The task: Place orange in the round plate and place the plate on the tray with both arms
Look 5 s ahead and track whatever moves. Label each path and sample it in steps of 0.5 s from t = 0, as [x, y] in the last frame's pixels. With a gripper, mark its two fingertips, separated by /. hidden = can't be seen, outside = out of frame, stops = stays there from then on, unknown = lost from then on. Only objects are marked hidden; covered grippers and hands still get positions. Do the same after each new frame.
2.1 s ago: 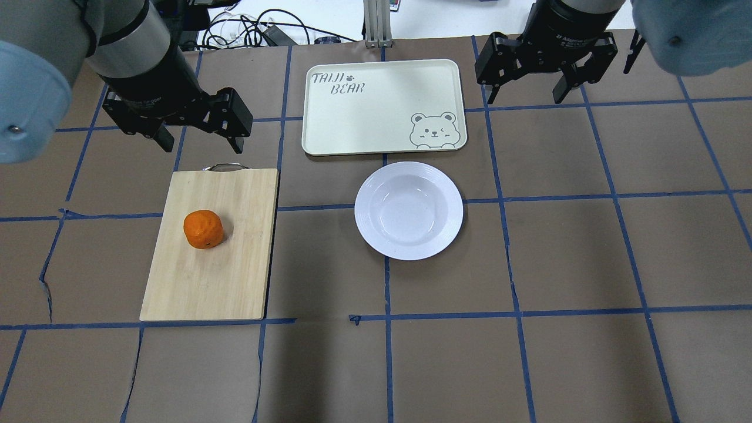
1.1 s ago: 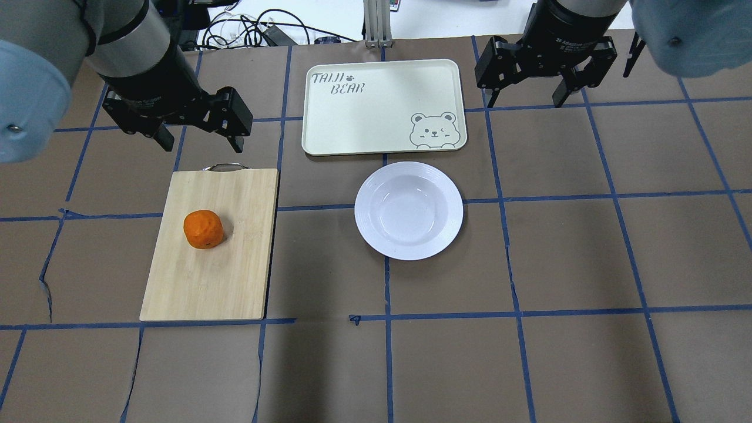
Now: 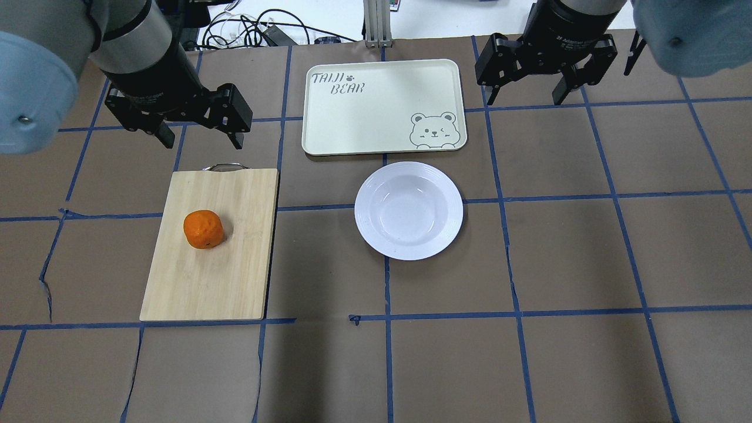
orange: [203, 229] [203, 229] [203, 229] [202, 230] [202, 230] [242, 215] [332, 196] [405, 205] [407, 210] stops
robot's left gripper: [175, 148]/[235, 147] [151, 179]/[204, 174] [173, 204]/[219, 200] [182, 219]/[226, 218] [183, 226]/[217, 228] [215, 204]/[248, 200] [321, 194]/[351, 181] [389, 207]/[420, 195] [386, 210]/[424, 195] [340, 185]/[385, 174] [253, 158]/[310, 153]
robot's right gripper: [492, 100]/[553, 100] [492, 100]/[554, 101] [493, 101]/[555, 101] [493, 103]/[554, 104] [492, 107]/[553, 108] [491, 108]/[553, 109] [497, 107]/[558, 108] [507, 104]/[568, 107] [507, 105]/[567, 109] [498, 110]/[555, 116] [483, 132]/[530, 144]

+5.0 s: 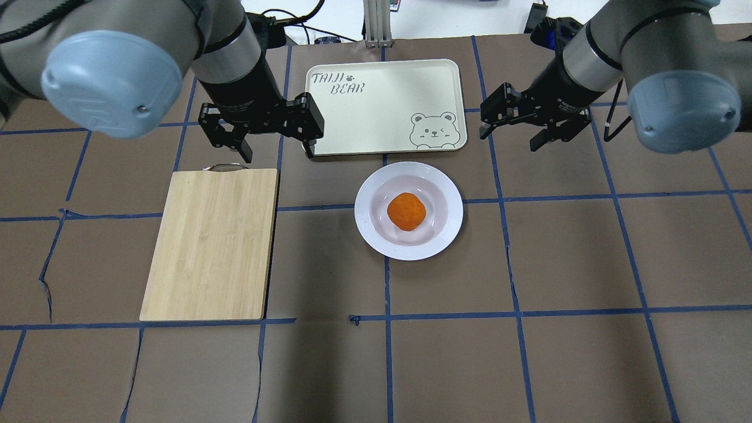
white round plate: [409, 210] [409, 210] [409, 210] [409, 210] [409, 210] [408, 210] [408, 210] [406, 210] [407, 208] [410, 203] [414, 195]
robot's left gripper: [253, 158]/[310, 153] [208, 149]/[270, 146] [204, 134]/[265, 134] stops
robot's right gripper: [483, 132]/[530, 144] [458, 173]/[495, 185] [442, 193]/[472, 205] [437, 203]/[464, 211] [442, 208]/[467, 217] [431, 213]/[455, 224] [424, 220]/[446, 230] [425, 222]/[441, 229] [434, 223]/[438, 225] [441, 218]/[444, 219] [442, 212]/[445, 214]

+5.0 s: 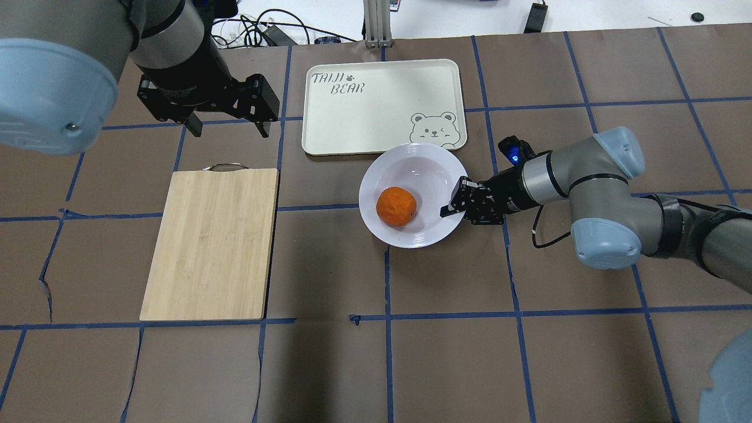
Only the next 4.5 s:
orange: [396, 207] [387, 165] [377, 122] [368, 112] [360, 101] [362, 111] [370, 109] stops
white round plate: [414, 195] [404, 155] [395, 114] [385, 104] [375, 94] [378, 104] stops
robot's right gripper: [442, 212]/[445, 214] [444, 170]/[447, 173] [420, 128]/[423, 132] [402, 105]/[404, 108] [401, 111]/[403, 114] [402, 113]/[408, 121] [421, 98]/[442, 117] [453, 76]/[481, 92] [485, 86]/[527, 92] [498, 117]/[547, 116]

